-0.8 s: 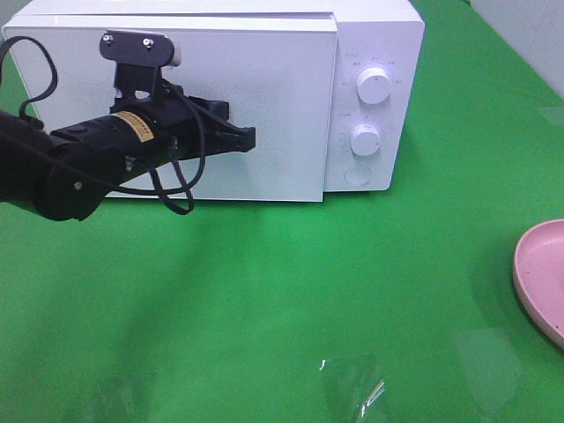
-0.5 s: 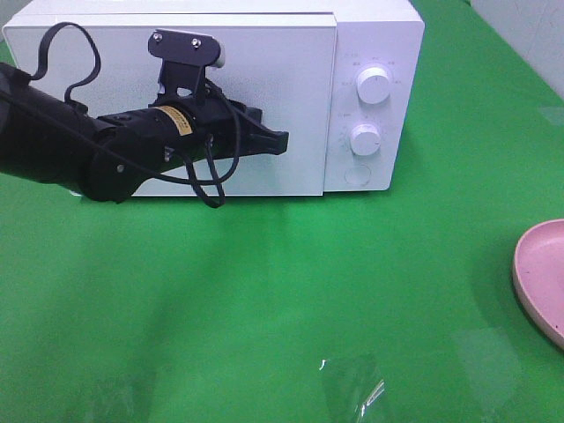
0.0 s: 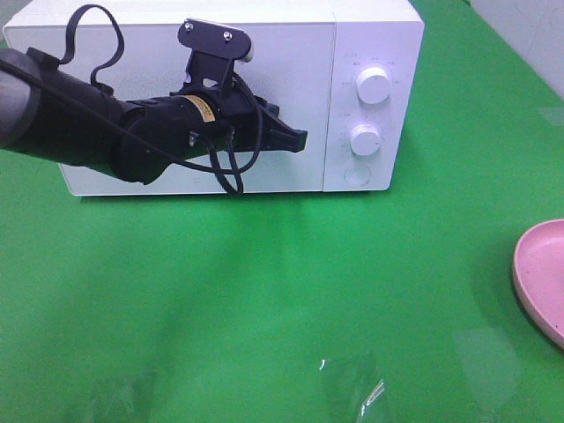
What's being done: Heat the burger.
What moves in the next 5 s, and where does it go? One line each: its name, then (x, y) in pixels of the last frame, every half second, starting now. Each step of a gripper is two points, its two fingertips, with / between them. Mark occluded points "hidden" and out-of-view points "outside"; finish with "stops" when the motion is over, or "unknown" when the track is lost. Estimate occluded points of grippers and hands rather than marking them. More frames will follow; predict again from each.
black gripper: (305, 140)/(279, 113) (327, 170)/(294, 138) (296, 249)/(305, 207) outside outside outside outside outside outside outside outside

